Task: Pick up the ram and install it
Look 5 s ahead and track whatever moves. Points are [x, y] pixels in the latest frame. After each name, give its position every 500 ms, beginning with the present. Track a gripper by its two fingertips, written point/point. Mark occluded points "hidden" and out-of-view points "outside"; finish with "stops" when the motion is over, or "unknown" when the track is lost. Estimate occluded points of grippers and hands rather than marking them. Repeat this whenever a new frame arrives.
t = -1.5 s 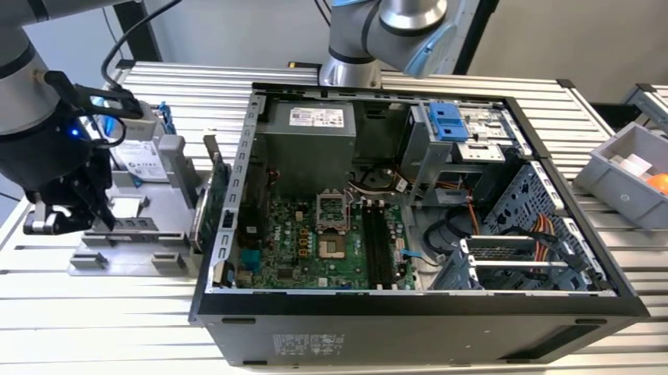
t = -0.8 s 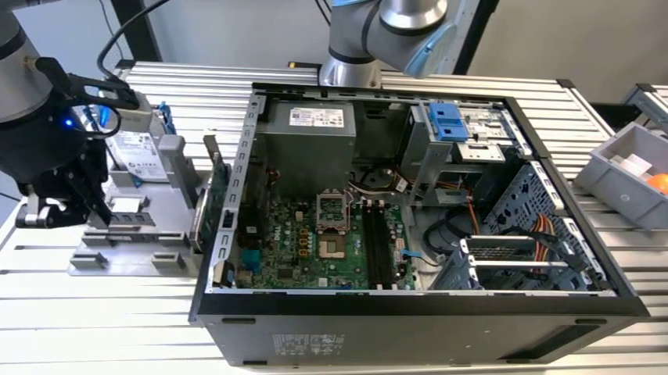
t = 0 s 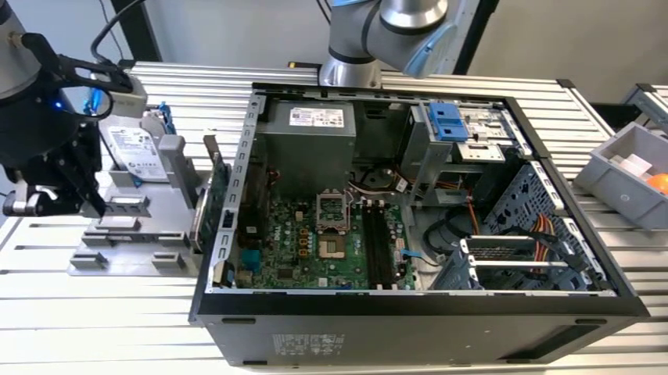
RAM stick: [95, 208] [92, 201] [88, 194] [86, 185] [84, 175] [82, 165] [81, 159] [81, 153] [79, 149] stops
gripper: [97, 214]/[97, 214] [94, 207]/[94, 207] [92, 199]/[92, 199] [91, 189]/[91, 189] [90, 180]/[90, 180] [91, 171]/[91, 171] [92, 164]/[92, 164] [92, 159]/[92, 159] [91, 154]/[91, 154] [89, 151]/[89, 151] [88, 150]/[88, 150]

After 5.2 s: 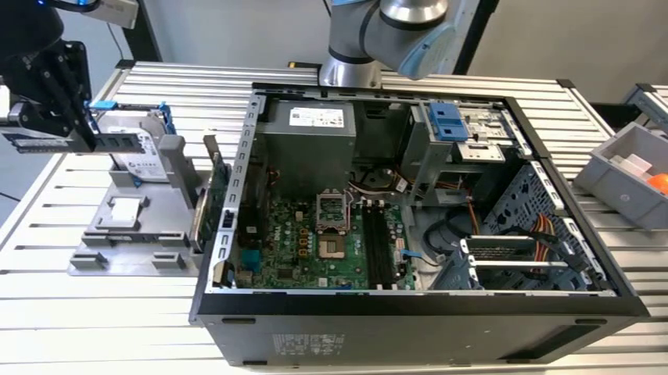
RAM stick: [76, 144] [82, 144] [87, 144] [92, 144] [99, 144] [105, 144] [112, 144] [119, 144] [127, 144] [135, 144] [143, 145]
gripper: [88, 149]/[88, 149] [93, 150]/[93, 150] [102, 150]/[102, 150] [105, 150]/[105, 150] [108, 150]/[108, 150] [116, 150]/[116, 150] [123, 150]/[123, 150] [131, 150]/[131, 150] [139, 150]/[139, 150] [147, 150]/[147, 150] [153, 150]/[153, 150]

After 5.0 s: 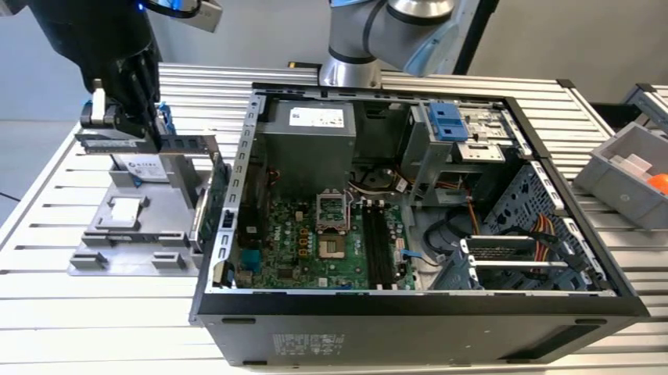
RAM stick: [143, 145] [150, 145] [156, 145] [163, 145] [172, 145] [182, 145] [192, 145] [203, 145] [214, 146] [221, 146] [227, 146]
gripper: [153, 150]/[153, 150] [158, 150]/[158, 150] [166, 151]/[166, 151] [173, 151]/[173, 151] [179, 151]/[179, 151] [189, 151]/[189, 151] [194, 151]/[194, 151] [204, 151]/[204, 151] [223, 151]/[223, 151] [230, 151]/[230, 151] [234, 152]/[234, 152]

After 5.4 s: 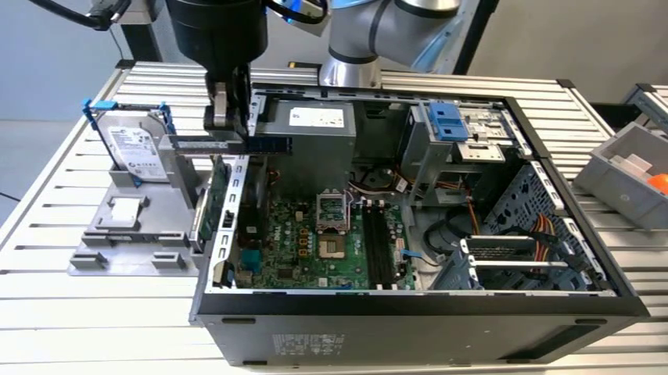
RAM stick: [232, 146] [245, 146] [261, 146] [278, 146] [289, 146] [301, 146] [312, 147] [323, 147] [333, 148] [343, 148] [353, 148]
gripper: [240, 152]/[240, 152] [252, 152]/[252, 152] [269, 152]/[269, 152] [284, 152]/[284, 152] [294, 152]/[294, 152] [309, 153]/[309, 153] [320, 153]/[320, 153] [328, 153]/[328, 153] [337, 153]/[337, 153] [348, 153]/[348, 153] [359, 153]/[359, 153]

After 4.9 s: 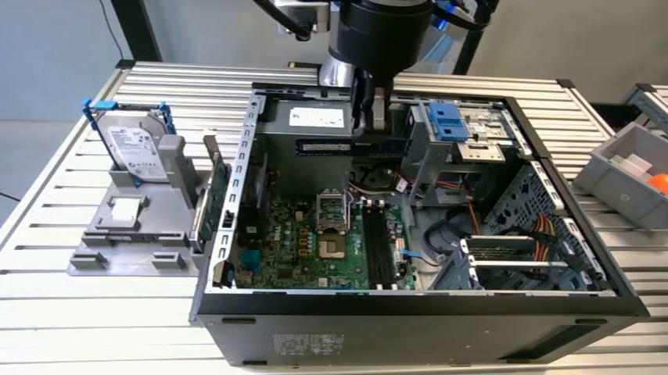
RAM stick: [352, 148] [360, 148] [365, 148] stops
gripper: [357, 153]/[357, 153] [365, 154]/[365, 154] [369, 154]/[369, 154] stops

